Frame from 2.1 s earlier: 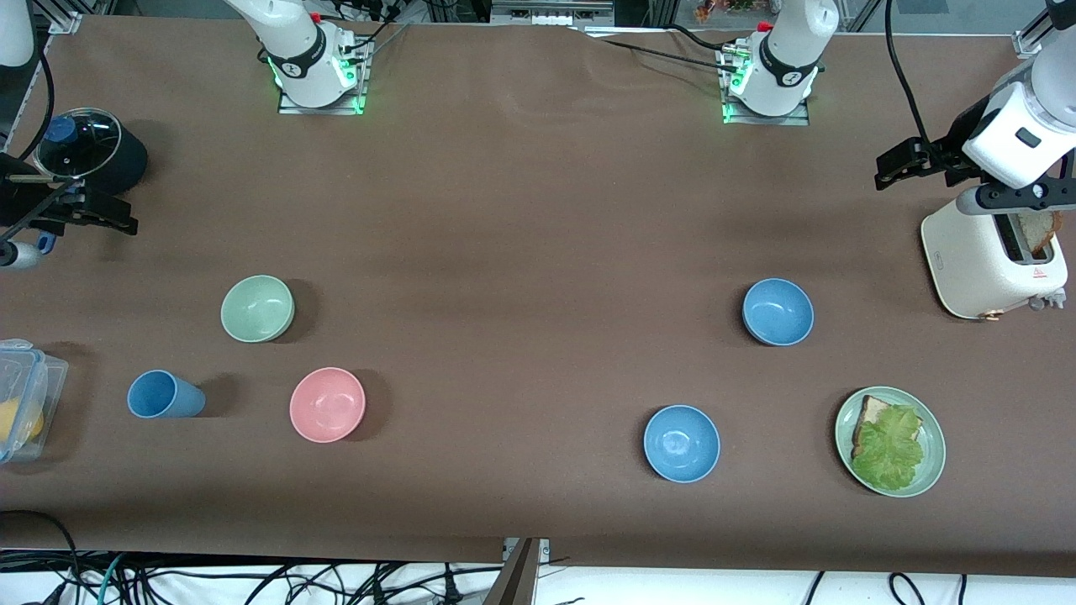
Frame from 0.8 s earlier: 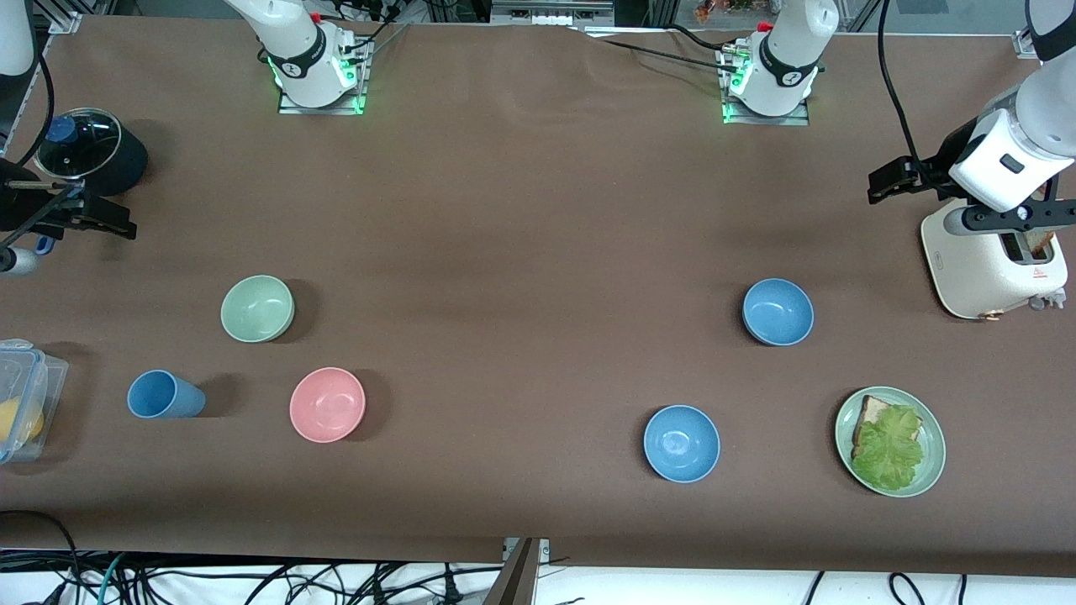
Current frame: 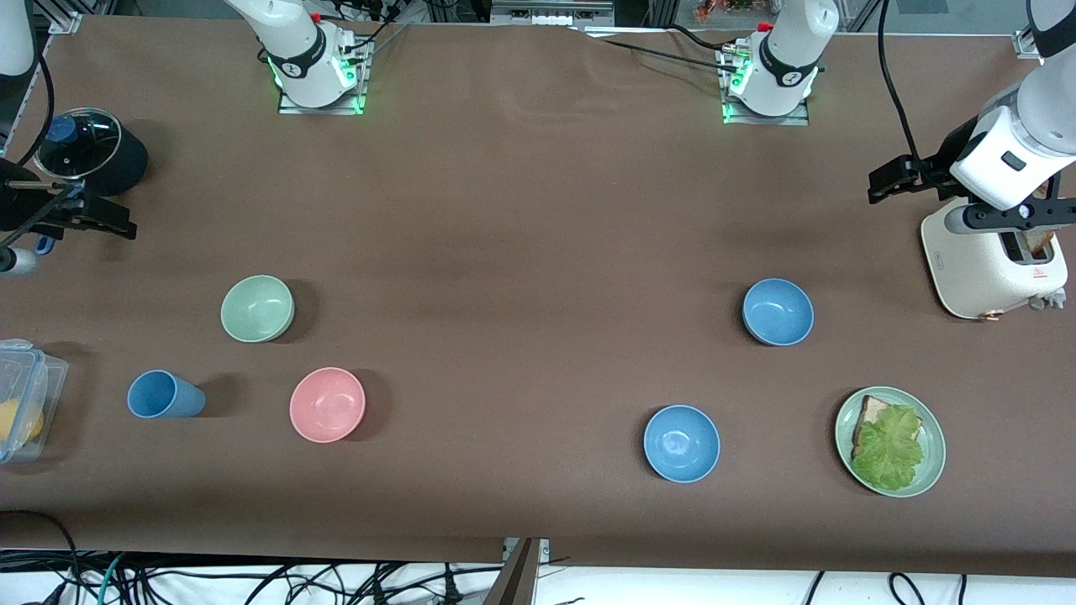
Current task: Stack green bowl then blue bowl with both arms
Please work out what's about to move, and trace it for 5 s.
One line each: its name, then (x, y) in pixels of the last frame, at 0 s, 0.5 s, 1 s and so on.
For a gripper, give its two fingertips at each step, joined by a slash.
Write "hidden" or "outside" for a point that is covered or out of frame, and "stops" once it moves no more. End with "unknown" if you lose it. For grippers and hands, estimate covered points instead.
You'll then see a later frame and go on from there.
green bowl: (257, 309) (257, 309) (257, 309) (257, 309) (257, 309) (257, 309) (261, 310) (265, 311) (270, 312) (301, 314) (400, 302)
robot's right gripper: (65, 233)/(131, 233) (65, 233)/(131, 233) (65, 234)/(131, 233) (74, 249)/(136, 252) (138, 292)/(187, 296) (177, 313)/(222, 317) (197, 309)/(239, 313) (209, 307)/(246, 310) (241, 307)/(247, 308) (270, 307)/(272, 307) (380, 288)/(382, 288)

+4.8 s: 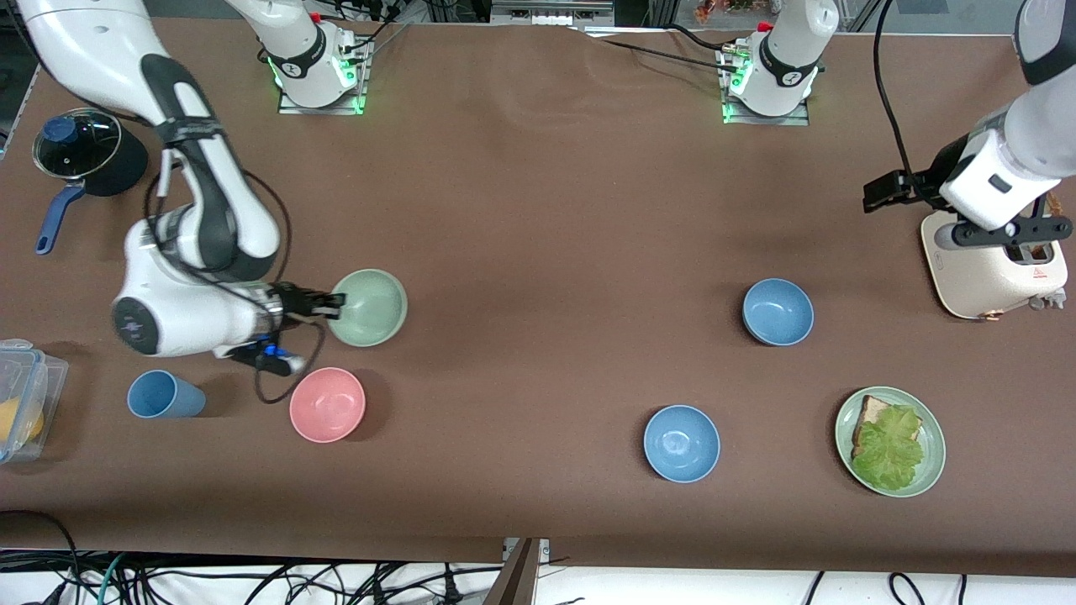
green bowl: (366, 308) (474, 291) (543, 280) (554, 279) (565, 278) stops
blue bowl: (778, 313) (778, 313) (778, 313) (778, 313) (778, 313) (778, 313) (778, 313) (774, 311) (725, 294) (621, 288) (588, 285)
robot's left gripper: (866, 207)/(929, 203) (887, 239)/(945, 230) (872, 268)/(926, 259) (835, 297)/(885, 290) (811, 310)/(856, 304) (785, 314)/(827, 308) (793, 311)/(806, 309) (797, 310)/(802, 310) (749, 294)/(754, 293) (641, 290)/(645, 290) (609, 290)/(613, 290)
robot's right gripper: (343, 297)/(344, 297) (468, 274)/(469, 275) (522, 269)/(523, 270) (543, 266)/(545, 267) (532, 267)/(554, 276) (450, 278)/(497, 288) (280, 306)/(331, 306) (157, 302)/(212, 298) (106, 273)/(167, 268) (37, 250)/(106, 252) (57, 236)/(123, 238)

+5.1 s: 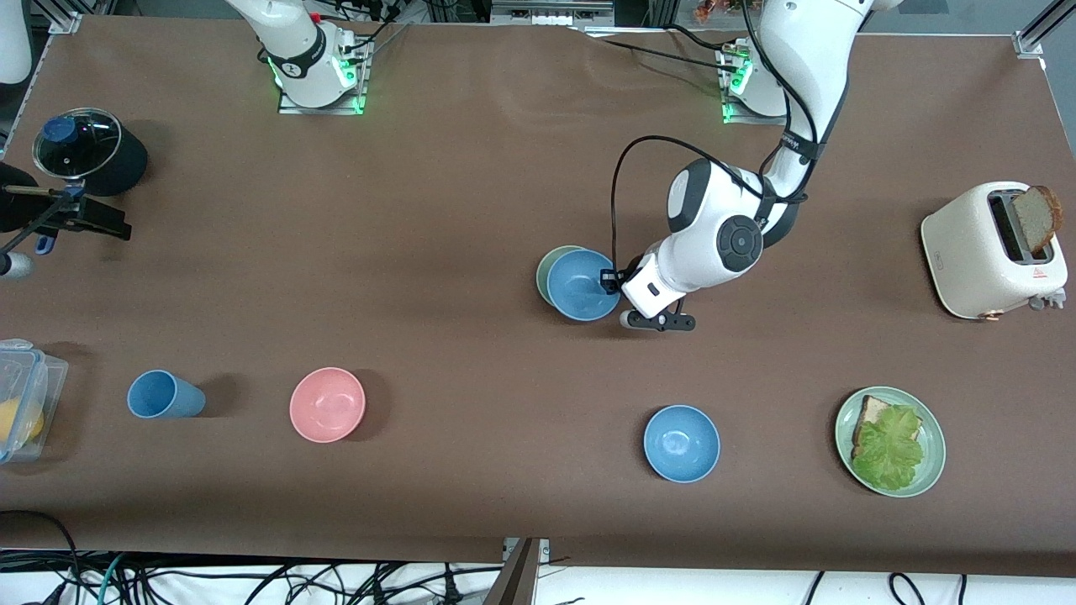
robot's left gripper: (607, 289)/(611, 290) (603, 286)/(607, 287) (599, 276)/(603, 276) (596, 275)/(605, 276) (592, 275)/(610, 278) (668, 270)/(712, 274) (770, 253)/(823, 256) (841, 193)/(906, 185) (860, 190)/(925, 178) (864, 195)/(927, 183) (870, 226)/(932, 212)
robot's right gripper: (59, 232)/(125, 234) (69, 227)/(134, 229) (73, 226)/(138, 228) (73, 226)/(138, 228) (76, 227)/(141, 229) stops

